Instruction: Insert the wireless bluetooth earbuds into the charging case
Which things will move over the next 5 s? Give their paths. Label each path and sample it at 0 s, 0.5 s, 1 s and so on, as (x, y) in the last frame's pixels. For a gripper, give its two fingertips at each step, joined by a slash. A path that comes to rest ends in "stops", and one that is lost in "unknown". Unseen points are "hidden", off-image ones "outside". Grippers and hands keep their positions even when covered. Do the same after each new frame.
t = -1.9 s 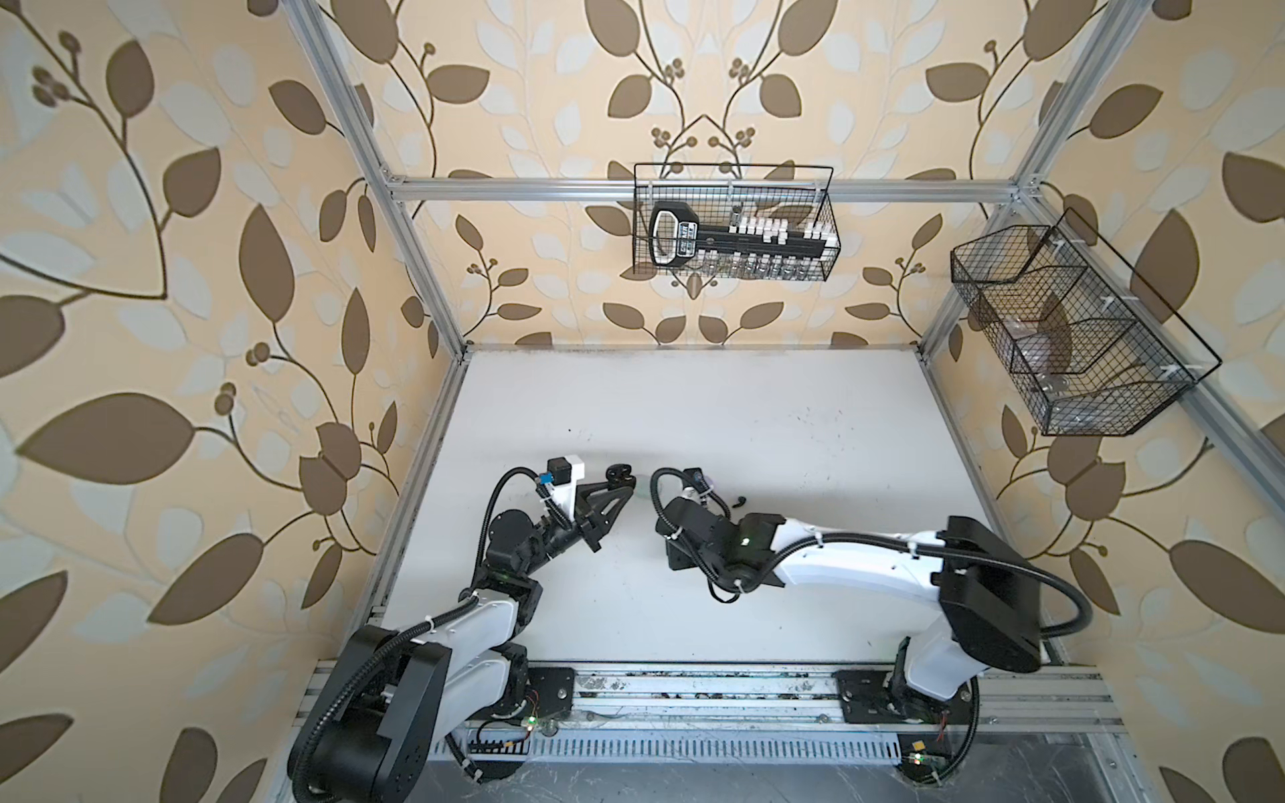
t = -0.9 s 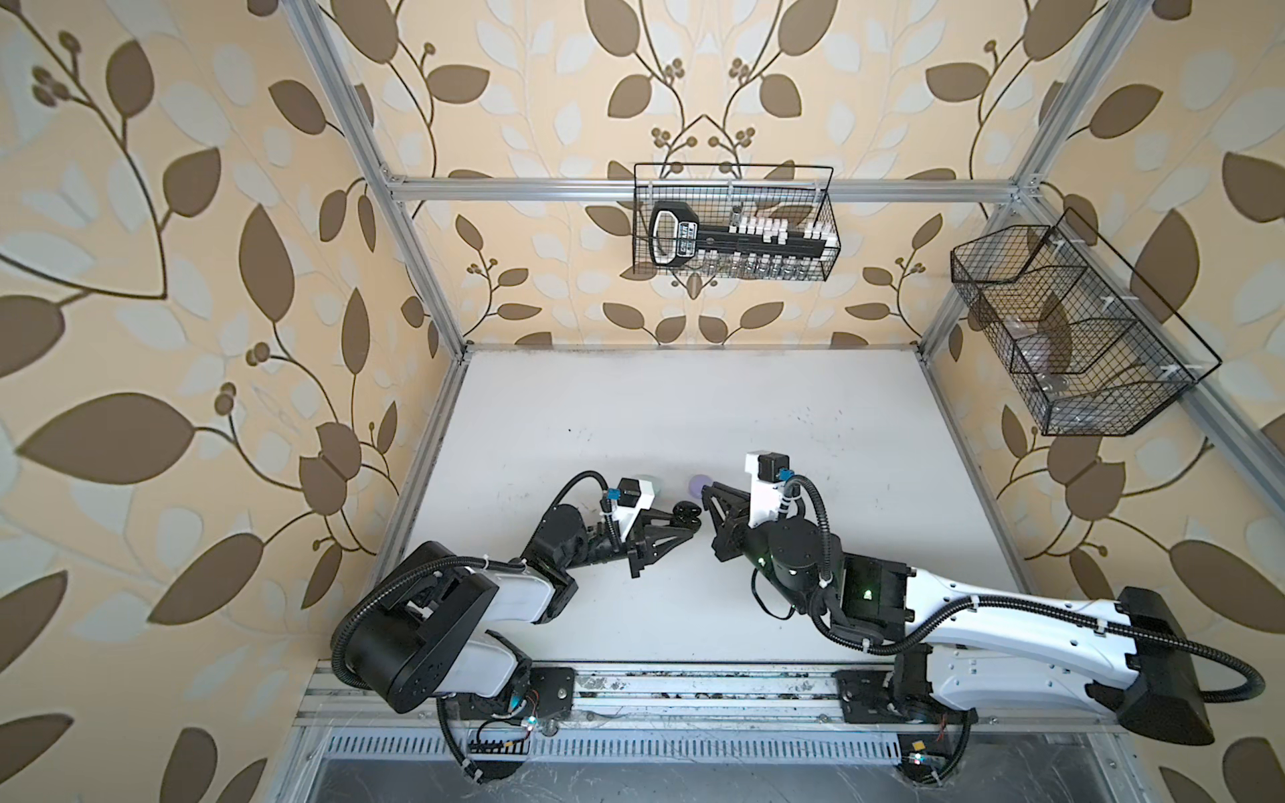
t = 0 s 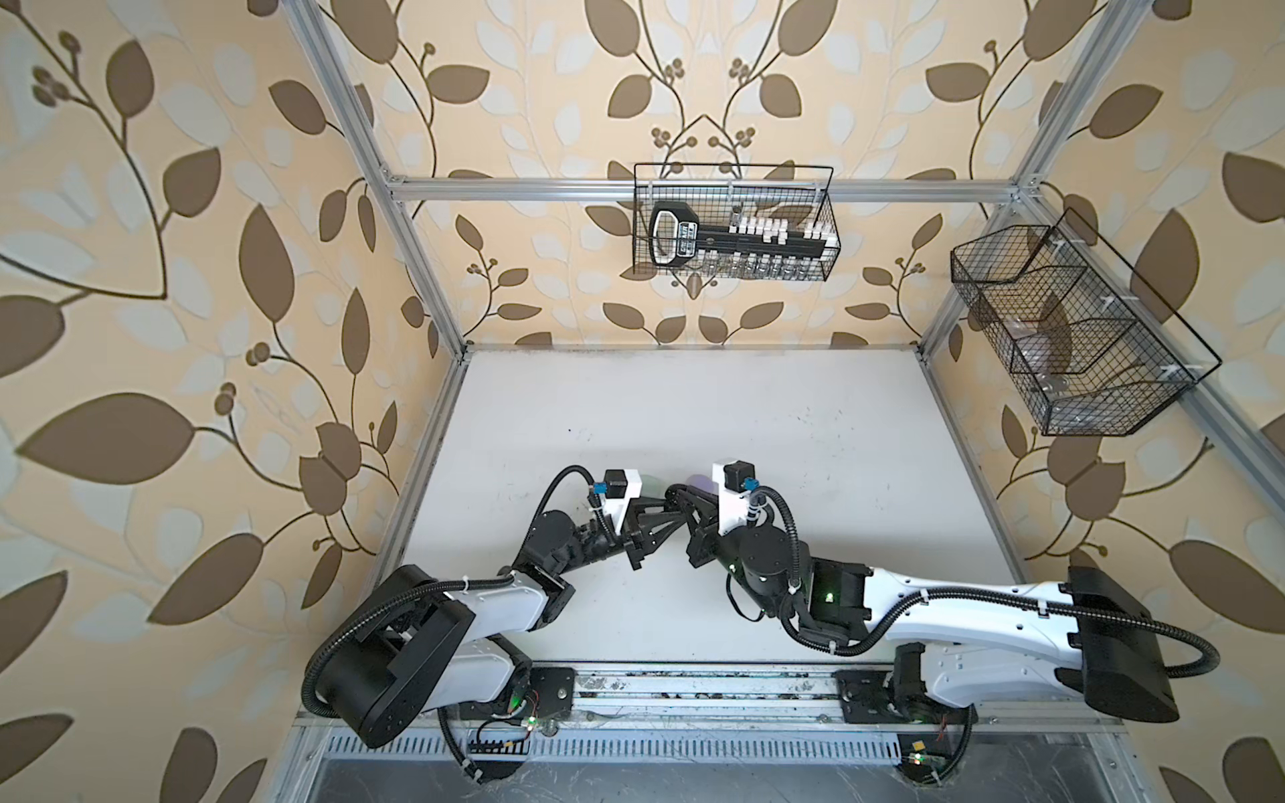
black round charging case: (677, 498) (677, 498) (672, 498) (670, 499) (669, 500) (670, 507) (671, 518) (671, 530) (673, 545) stops
robot's left gripper: (684, 505)/(687, 515) (684, 505)/(687, 515) (681, 506)/(685, 515) (675, 505)/(679, 515) (673, 506)/(677, 516) (672, 509)/(677, 519) (675, 526)/(678, 538) (676, 536)/(679, 548) (677, 553)/(679, 566) stops
robot's right gripper: (680, 493)/(685, 491) (681, 488)/(686, 486) (672, 486)/(678, 484) (670, 490)/(675, 489) (666, 502)/(679, 497) (681, 501)/(688, 497) (685, 515)/(689, 513) (678, 527)/(684, 522) (677, 541)/(689, 531) (679, 548)/(700, 529) (682, 543)/(705, 523)

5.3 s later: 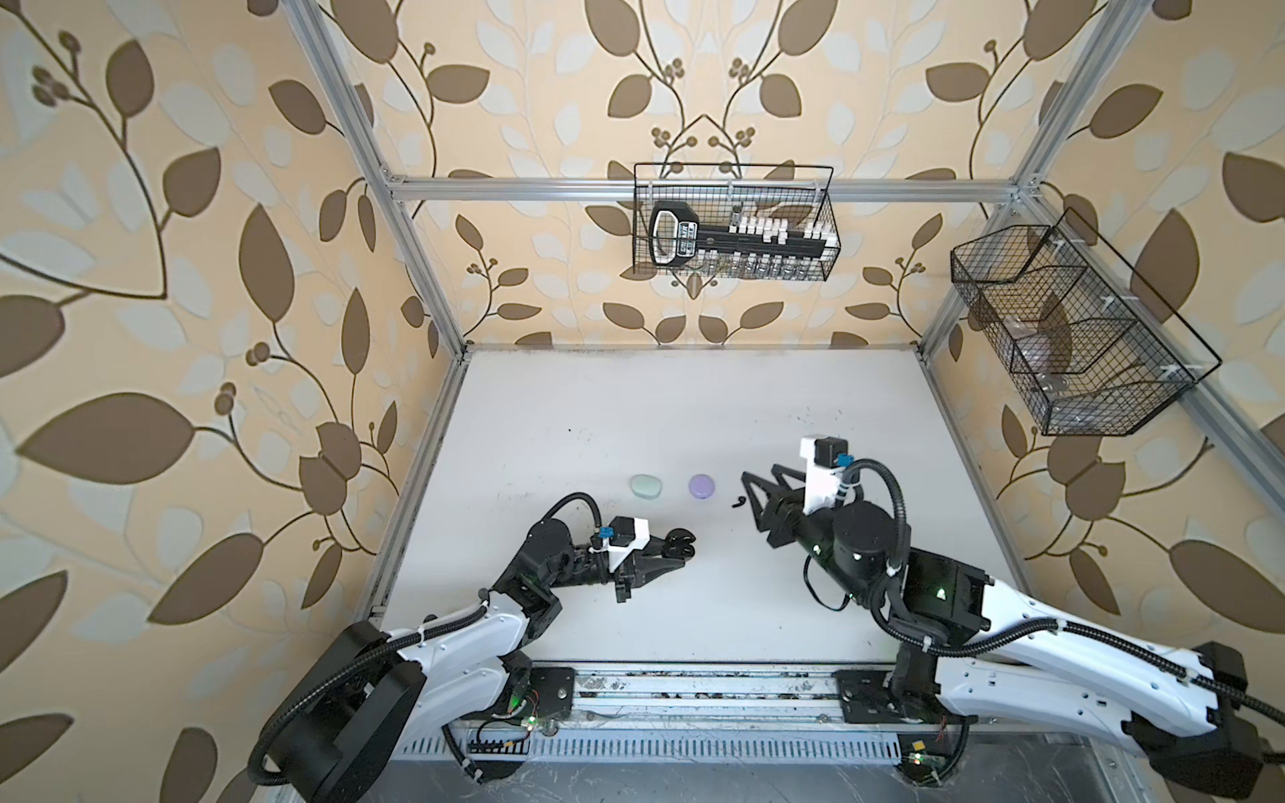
black round charging case: (679, 544) (665, 521) (663, 520) (663, 520) (663, 521) (663, 523) (669, 522) (684, 518) (696, 513) (695, 502) (692, 501)
black wireless earbud: (683, 548) (669, 525) (667, 524) (667, 524) (667, 525) (667, 527) (669, 528) hidden hidden hidden hidden
robot's left gripper: (681, 549)/(683, 561) (668, 527)/(671, 538) (666, 526)/(669, 537) (666, 526)/(669, 537) (666, 527)/(669, 538) (667, 530)/(670, 541) (667, 530)/(670, 541) (680, 519)/(683, 528) (701, 519)/(704, 528) (700, 509)/(704, 518) (698, 506)/(702, 515)
robot's right gripper: (743, 477)/(770, 471) (732, 480)/(755, 482) (729, 495)/(749, 494) (740, 509)/(759, 508) (729, 504)/(747, 504) (727, 500)/(739, 500) (731, 501)/(737, 501) (733, 491)/(738, 491) (709, 486)/(715, 485) (701, 490)/(706, 488) (696, 488)/(702, 487)

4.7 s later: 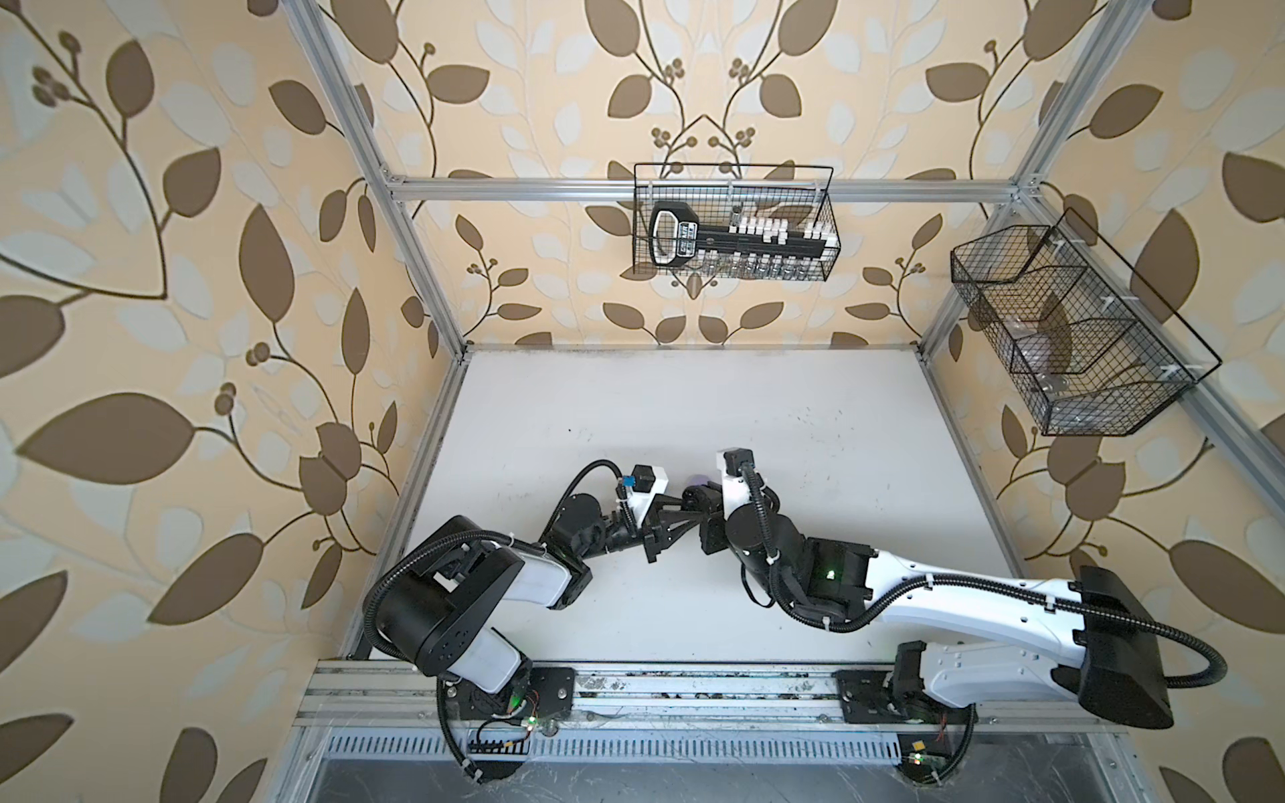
black round charging case: (695, 500) (689, 501) (687, 505) (687, 506) (685, 507) (683, 508) (681, 510) (685, 526) (691, 541) (685, 552) (695, 541)
robot's left gripper: (699, 507)/(703, 516) (696, 508)/(700, 517) (692, 510)/(696, 520) (692, 512)/(696, 522) (691, 514)/(694, 524) (688, 516)/(692, 526) (686, 515)/(690, 525) (689, 531)/(691, 543) (694, 545)/(695, 558) (688, 555)/(692, 562) (678, 531)/(698, 538)
robot's right gripper: (700, 489)/(705, 487) (694, 488)/(699, 487) (692, 497)/(697, 495) (693, 501)/(698, 500) (688, 505)/(695, 502) (682, 516)/(701, 509) (696, 515)/(716, 508) (718, 496)/(734, 492) (685, 512)/(698, 503) (759, 476)/(801, 467) (868, 481)/(924, 495)

